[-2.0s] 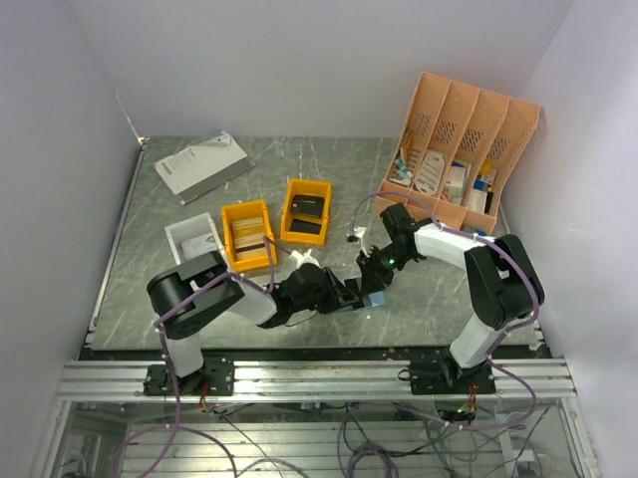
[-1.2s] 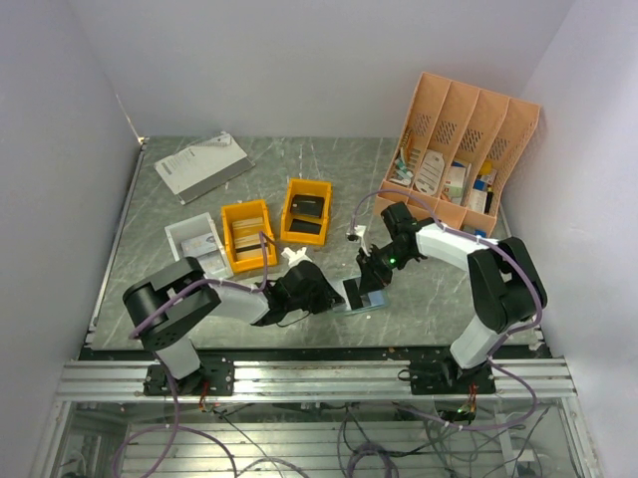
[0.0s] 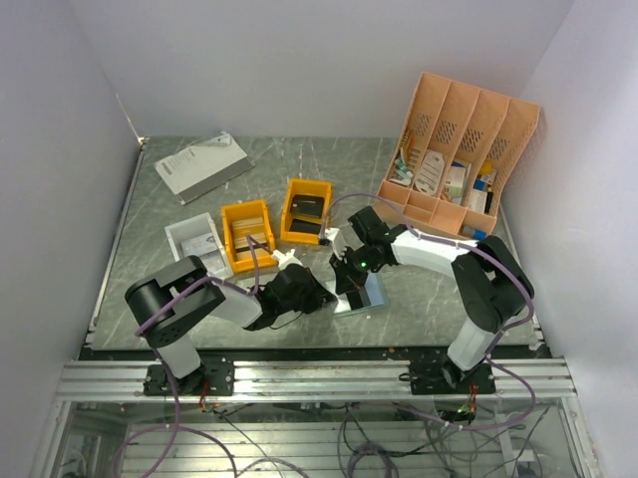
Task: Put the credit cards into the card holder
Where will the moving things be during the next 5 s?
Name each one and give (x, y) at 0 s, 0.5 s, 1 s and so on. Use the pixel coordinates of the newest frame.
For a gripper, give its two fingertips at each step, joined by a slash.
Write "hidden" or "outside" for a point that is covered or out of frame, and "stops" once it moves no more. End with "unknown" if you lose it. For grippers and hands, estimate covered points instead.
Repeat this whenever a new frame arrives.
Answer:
black credit card: (358, 295) (359, 294) (361, 293) (366, 293) (367, 293) (368, 291) stops
robot's left gripper: (335, 297)/(335, 297) (337, 297)/(337, 297) (337, 297)/(337, 297) (337, 297)/(337, 297) (337, 297)/(337, 297) (337, 298)/(337, 298) (337, 298)/(337, 298) (338, 296)/(338, 296) (340, 264)/(347, 264) (301, 273)/(317, 271) (328, 285)/(339, 284)
robot's right gripper: (337, 292)/(337, 291) (339, 292)/(340, 291) (345, 290)/(346, 289) (352, 287)/(353, 286) (350, 293)/(351, 292) (352, 298)/(352, 297) (359, 295)/(359, 294) (367, 289)/(367, 287) (381, 277)/(385, 269) (376, 286)/(380, 280) (376, 285)/(380, 280)

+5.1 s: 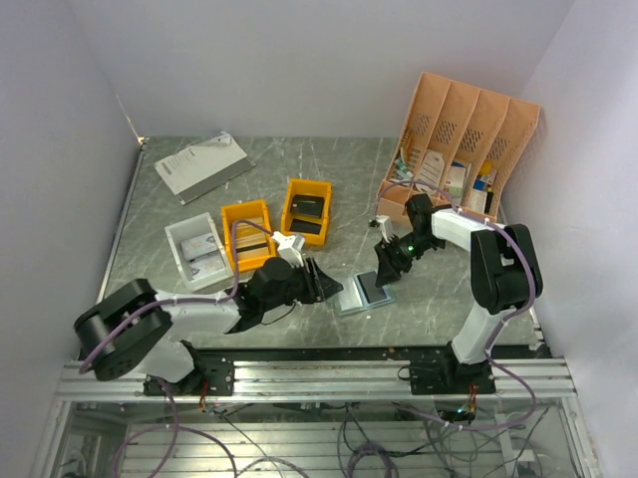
robot's left gripper: (333, 286)/(341, 285) (352, 294)/(353, 294) (361, 295)/(361, 295) stops

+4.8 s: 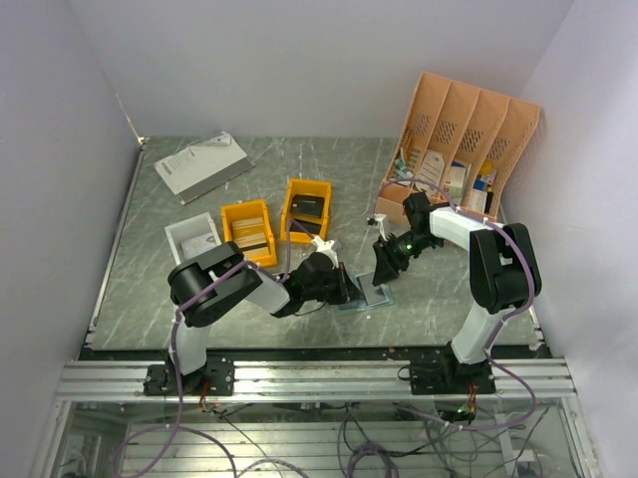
black credit card: (372, 289) (372, 289) (372, 289) (368, 289) (364, 290) (355, 293) (346, 295) stops
robot's left gripper: (364, 297)/(364, 297) (363, 297)/(363, 297) (363, 298)/(363, 298) (363, 298)/(363, 298) (358, 299)/(359, 299) (349, 296)/(350, 296) (338, 296)/(340, 296) (325, 285)/(326, 285) (310, 281)/(318, 281) (309, 299)/(317, 298) (325, 300)/(327, 300)
robot's right gripper: (373, 283)/(377, 278) (375, 282)/(379, 277) (374, 284)/(378, 279) (370, 285)/(372, 281) (367, 288)/(368, 284) (359, 294)/(359, 290) (350, 301)/(349, 296) (351, 296)/(351, 293) (347, 299)/(347, 298) (355, 296)/(355, 294) (352, 298)/(353, 297)

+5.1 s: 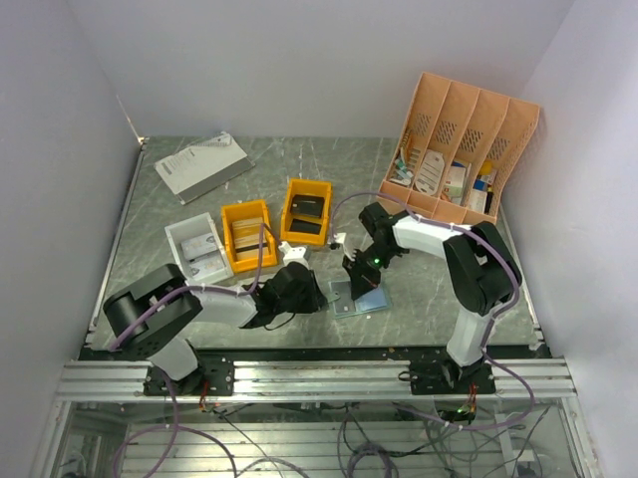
robot's left gripper: (324, 300)/(326, 300) (308, 266)/(318, 267) (257, 227)/(285, 228) (240, 235)/(255, 237) (234, 224)/(248, 228) (246, 238)/(246, 238) (241, 234)/(247, 237) (197, 206)/(213, 203) (174, 221)/(192, 215) (149, 229)/(172, 216) (144, 228)/(168, 215)
robot's right gripper: (353, 297)/(353, 296) (363, 259)/(364, 250) (359, 256)/(361, 238) (360, 257)/(361, 239) (360, 257)/(362, 239) (360, 260)/(362, 242) (361, 261)/(362, 243) (322, 260)/(315, 236) (246, 251)/(241, 229) stops

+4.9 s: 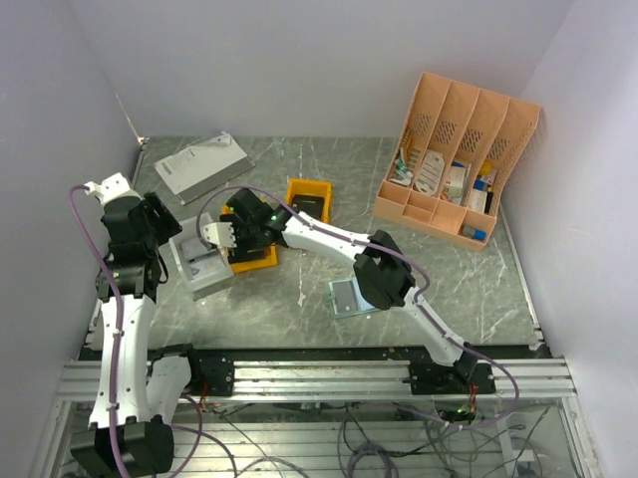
robot's right gripper: (247, 255)/(242, 229) (243, 247)/(240, 228) (248, 236)/(247, 218) (249, 253)/(243, 226) (253, 259)/(249, 232) (254, 246)/(253, 228) (254, 239)/(254, 234) (251, 244)/(251, 227) (253, 250)/(255, 231) (252, 255)/(252, 246) (248, 256)/(247, 250)

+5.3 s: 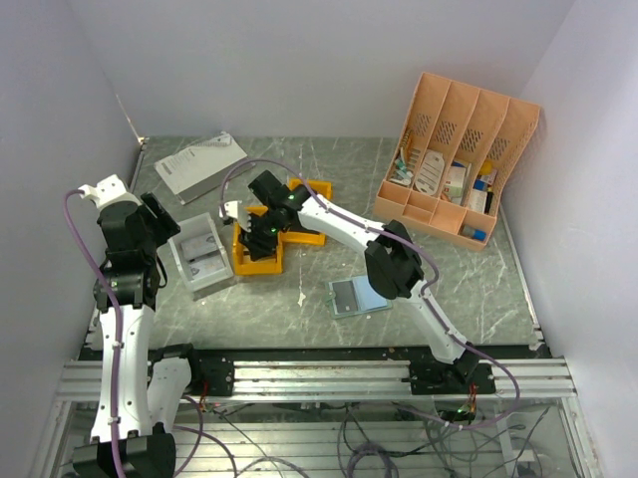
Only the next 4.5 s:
yellow bin with gold cards: (258, 239) (258, 239) (258, 248) (257, 260) (256, 263) (256, 264) (258, 272) (258, 277) stops
robot's right gripper: (253, 260)/(253, 250) (256, 257)/(257, 246) (255, 265)/(254, 260) (253, 273)/(253, 269) (249, 278)/(248, 274) (250, 283)/(249, 279) (255, 284)/(254, 278) (254, 288)/(254, 287) (251, 297)/(251, 295) (256, 304)/(255, 302)

